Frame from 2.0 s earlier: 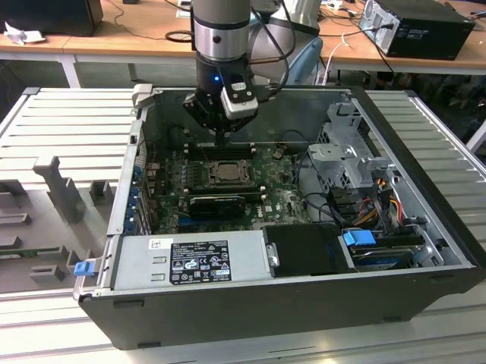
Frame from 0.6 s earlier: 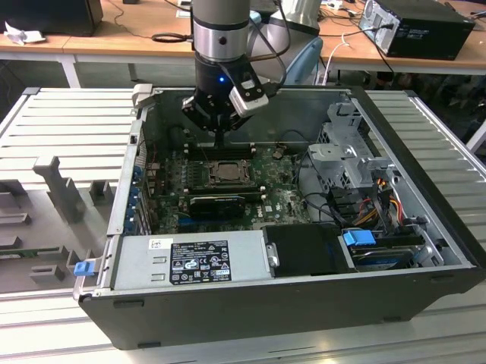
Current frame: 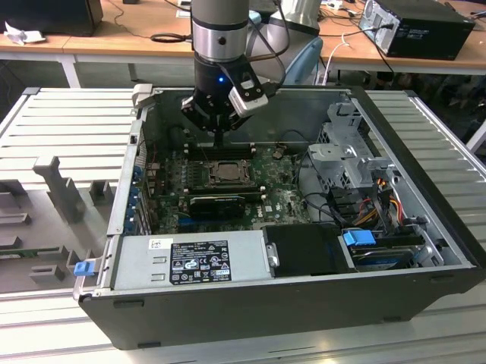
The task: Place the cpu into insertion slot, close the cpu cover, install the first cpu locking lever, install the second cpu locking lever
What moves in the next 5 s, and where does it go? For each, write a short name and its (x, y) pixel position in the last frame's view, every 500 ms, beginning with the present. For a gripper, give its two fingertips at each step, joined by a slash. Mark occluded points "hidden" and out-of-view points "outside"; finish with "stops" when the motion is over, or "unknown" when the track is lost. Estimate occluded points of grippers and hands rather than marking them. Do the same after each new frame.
gripper: (217, 154)/(217, 154) (217, 154)/(216, 154) (217, 154)/(216, 154) (217, 154)/(216, 154) (216, 154)/(216, 155) (215, 155)/(214, 155) (208, 157)/(208, 157) (201, 161)/(201, 161) (192, 162)/(192, 162) (190, 157)/(190, 157) (190, 154)/(190, 154)

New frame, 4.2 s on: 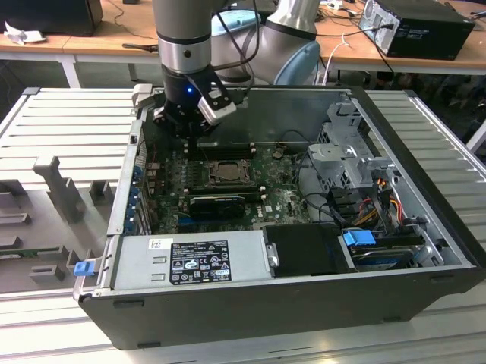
first metal CPU locking lever: (204, 153) (204, 153) (204, 153) (204, 153) (205, 153) (206, 152) (208, 151) (215, 152) (225, 155) stops
gripper: (191, 160)/(190, 160) (190, 156)/(190, 156) (190, 152)/(190, 152) (190, 152)/(190, 152) (192, 152)/(191, 152) (195, 152)/(194, 152) (200, 153)/(199, 153) (205, 154)/(205, 154) (212, 155)/(211, 155) (215, 154)/(215, 154) (220, 156)/(220, 156)

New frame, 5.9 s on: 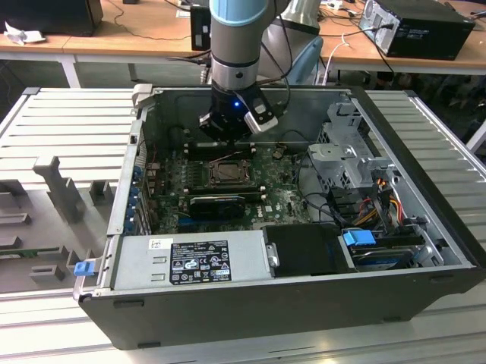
gripper: (228, 159)/(228, 159) (231, 161)/(231, 161) (233, 162)/(233, 162) (234, 164)/(233, 164) (234, 164)/(234, 164) (234, 165)/(234, 165) (235, 166)/(234, 166) (235, 167)/(234, 167) (235, 167)/(234, 167) (235, 160)/(235, 160) (235, 160)/(235, 160)

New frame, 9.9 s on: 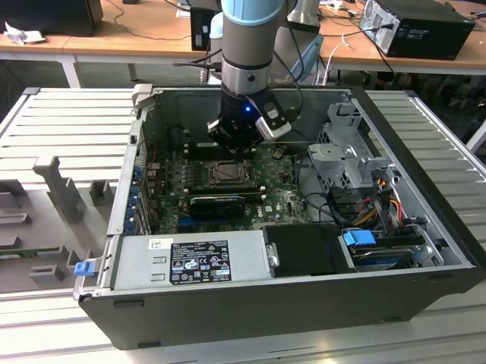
gripper: (237, 168)/(237, 168) (238, 168)/(237, 168) (238, 166)/(238, 166) (239, 170)/(239, 170) (239, 171)/(239, 171) (240, 174)/(240, 174) (241, 181)/(241, 181) (240, 185)/(240, 185) (236, 184)/(236, 184) (235, 184)/(235, 184) (231, 185)/(231, 185)

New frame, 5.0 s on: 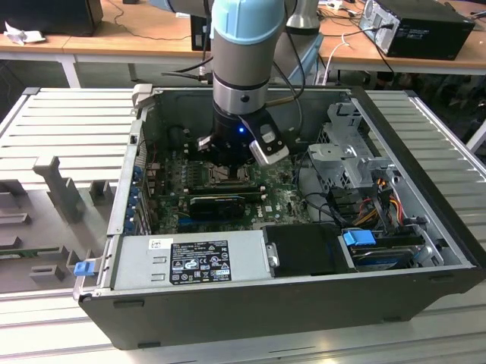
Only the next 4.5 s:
gripper: (231, 185)/(231, 185) (225, 187)/(224, 187) (217, 189)/(217, 189) (217, 191)/(217, 191) (216, 190)/(215, 190) (213, 189)/(213, 189) (213, 190)/(213, 190) (211, 192)/(211, 192) stops

